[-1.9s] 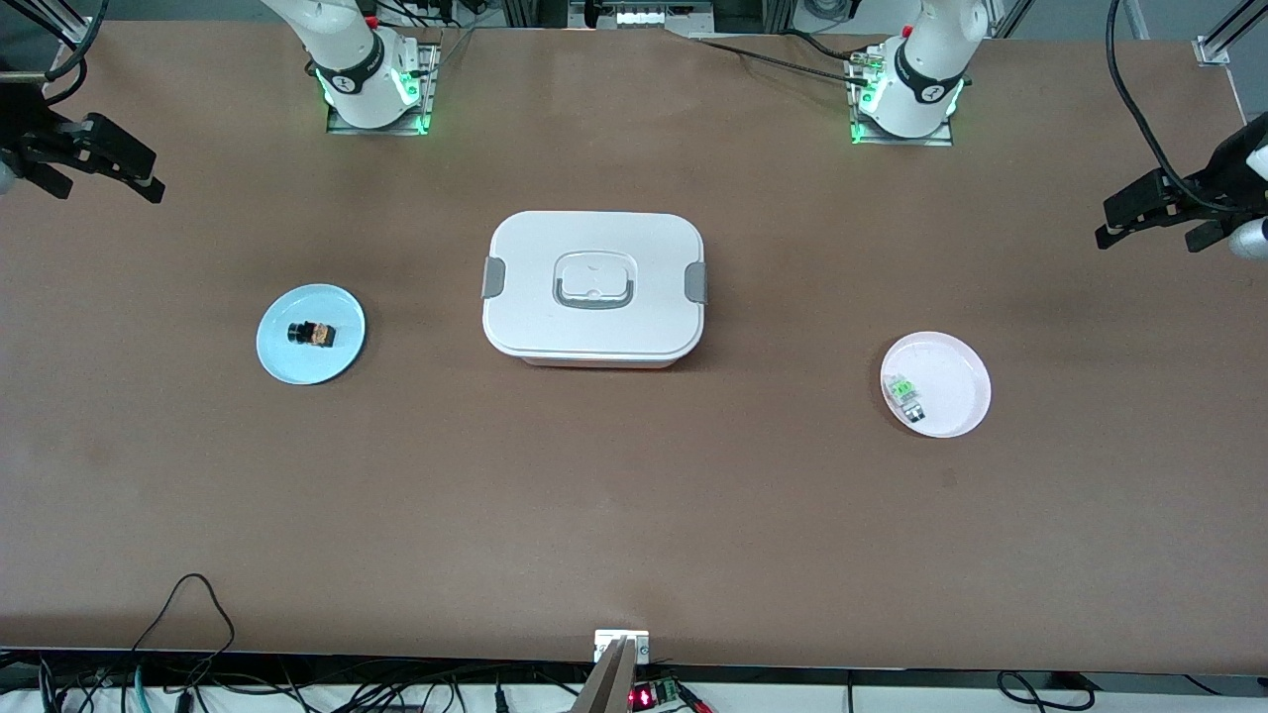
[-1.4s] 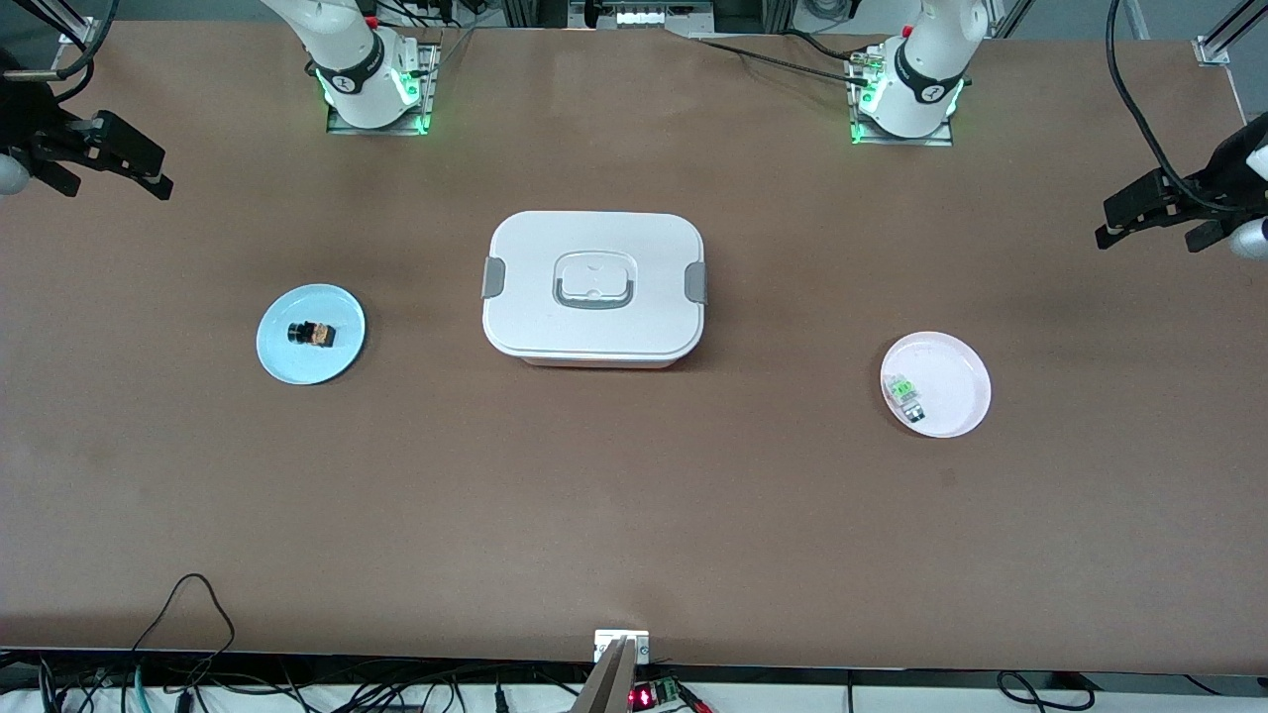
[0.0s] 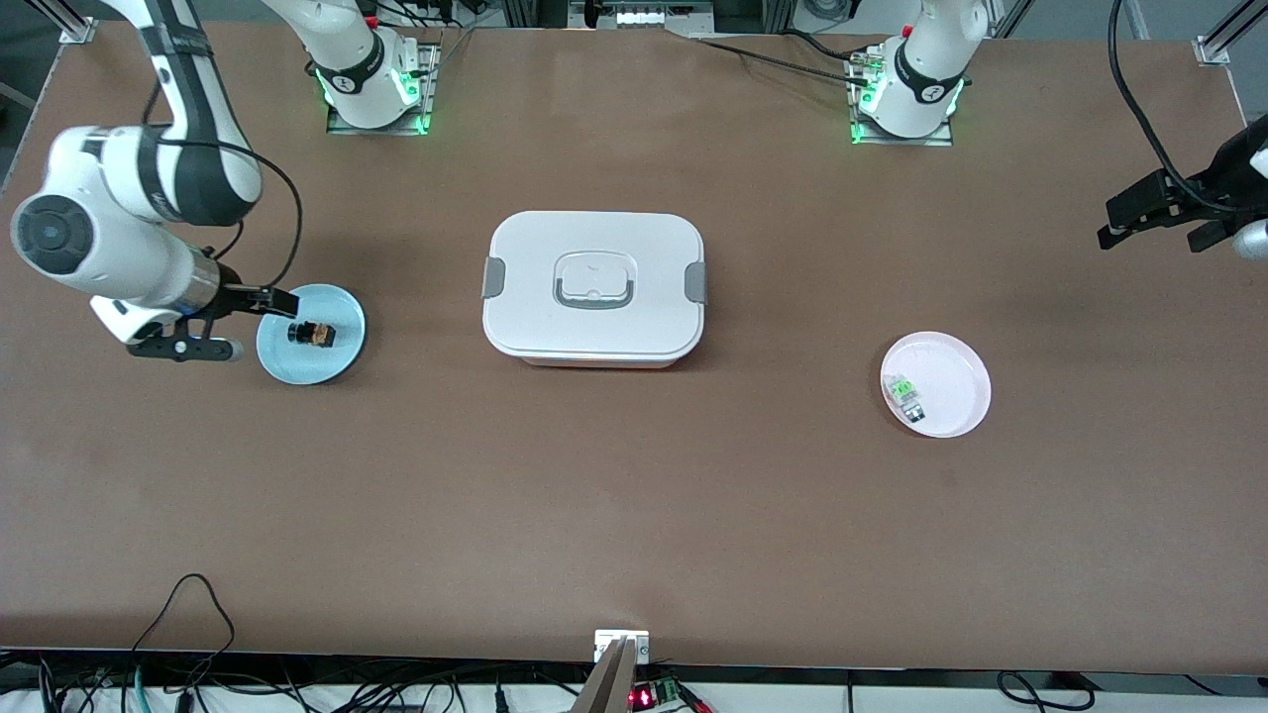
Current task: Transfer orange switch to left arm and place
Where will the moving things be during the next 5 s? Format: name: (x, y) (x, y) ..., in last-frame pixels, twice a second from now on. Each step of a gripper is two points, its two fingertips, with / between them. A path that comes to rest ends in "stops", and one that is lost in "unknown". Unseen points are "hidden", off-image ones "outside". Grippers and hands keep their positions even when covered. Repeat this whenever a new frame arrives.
orange and black switch: (311, 333) (311, 333) (311, 333) (311, 333) (304, 337) (317, 336) (377, 318) (460, 291) (544, 263) (620, 222) (642, 208)
robot's left gripper: (1102, 242)/(1185, 245) (1101, 246)/(1183, 249) (1102, 249)/(1185, 252) (1087, 247)/(1171, 252) (1060, 243)/(1143, 252) (1018, 244)/(1096, 259) (933, 218)/(989, 245) (837, 219)/(859, 236) (786, 235)/(793, 226) (693, 242)/(702, 222) (688, 242)/(695, 211)
robot's right gripper: (230, 308)/(289, 312) (270, 319)/(323, 322) (284, 330)/(335, 331) (292, 332)/(332, 333) (287, 343)/(325, 340) (280, 356)/(322, 348) (353, 354)/(391, 330) (452, 325)/(485, 284) (531, 291)/(563, 242) (616, 250)/(650, 194) (635, 237)/(669, 180)

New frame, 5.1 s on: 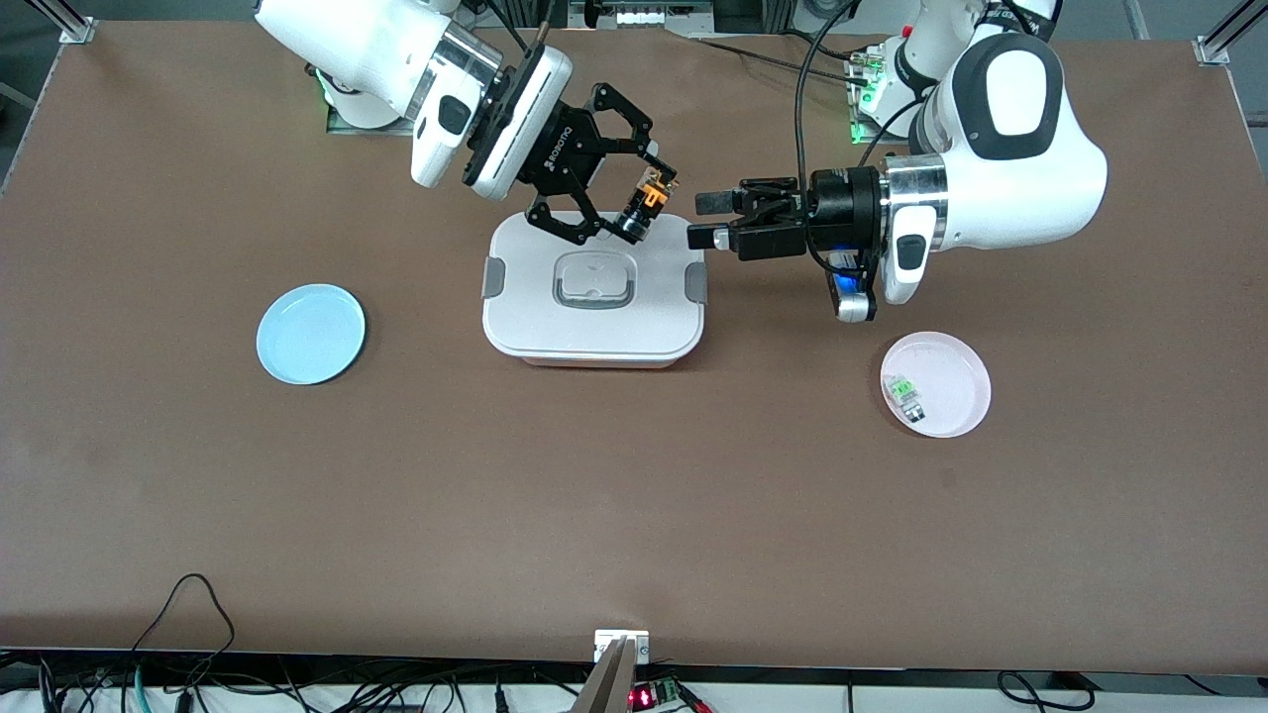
orange and black switch: (644, 206) (646, 206) (647, 206) (649, 208) (651, 209) (665, 220) (708, 254) (792, 289) (899, 326) (941, 372) (941, 386)
robot's left gripper: (689, 237)/(695, 207) (667, 218)/(677, 202) (649, 209)/(659, 193) (640, 207)/(647, 198) (640, 208)/(645, 200) (654, 220)/(658, 212) (698, 263)/(708, 256) (756, 279)/(777, 276) (883, 326)/(907, 323) (937, 379)/(961, 377) (935, 390)/(961, 388)
robot's right gripper: (636, 236)/(671, 179) (638, 235)/(673, 177) (638, 235)/(673, 178) (638, 235)/(673, 178) (639, 236)/(674, 178) (628, 240)/(675, 163) (589, 267)/(637, 197) (411, 327)/(456, 278) (301, 318)/(360, 290) (211, 291)/(280, 283) (166, 255)/(240, 256)

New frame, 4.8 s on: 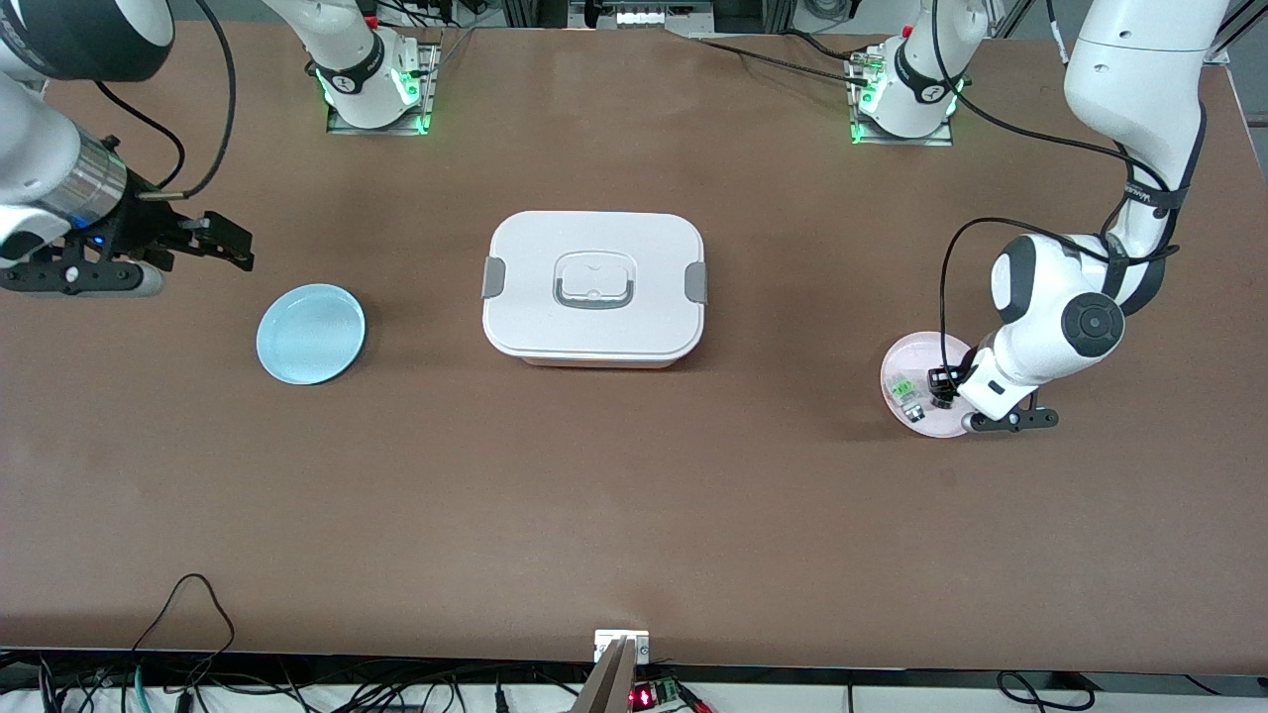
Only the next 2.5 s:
robot's left gripper: (935, 389)/(958, 388) (932, 392)/(978, 389) (982, 376)/(1046, 378) (1033, 286)/(1113, 296) (1058, 244)/(1147, 257) (1078, 234)/(1167, 244)
robot's right gripper: (174, 264)/(247, 264) (158, 247)/(233, 248) (149, 247)/(226, 248) stops

